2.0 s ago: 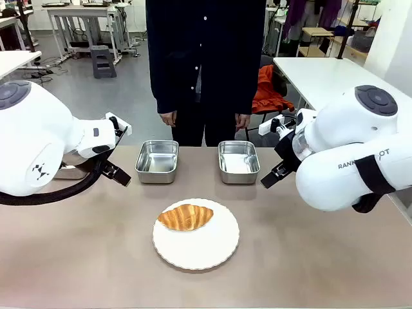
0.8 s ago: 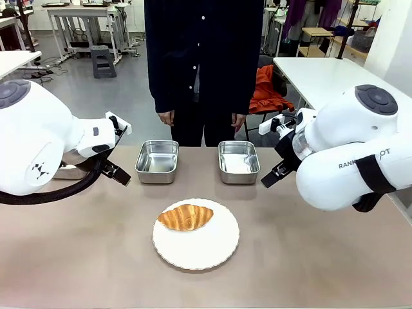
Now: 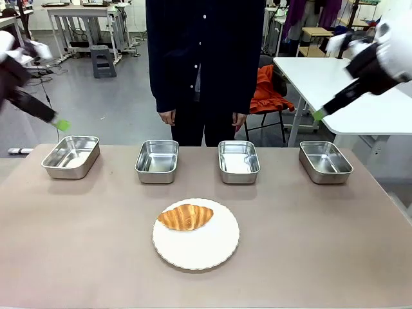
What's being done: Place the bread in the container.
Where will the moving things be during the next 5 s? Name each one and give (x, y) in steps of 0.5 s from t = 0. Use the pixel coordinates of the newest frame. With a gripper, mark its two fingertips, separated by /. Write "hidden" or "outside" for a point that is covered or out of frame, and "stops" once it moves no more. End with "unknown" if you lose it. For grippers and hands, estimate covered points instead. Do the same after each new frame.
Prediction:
robot's left gripper: (70, 139)/(56, 131) (18, 132)/(20, 123) (20, 131)/(20, 123) outside outside outside stops
robot's right gripper: (330, 116)/(311, 127) (360, 118)/(350, 130) (362, 116)/(350, 128) (394, 97)/(381, 106) (407, 89)/(394, 96) (408, 86)/(395, 91) stops

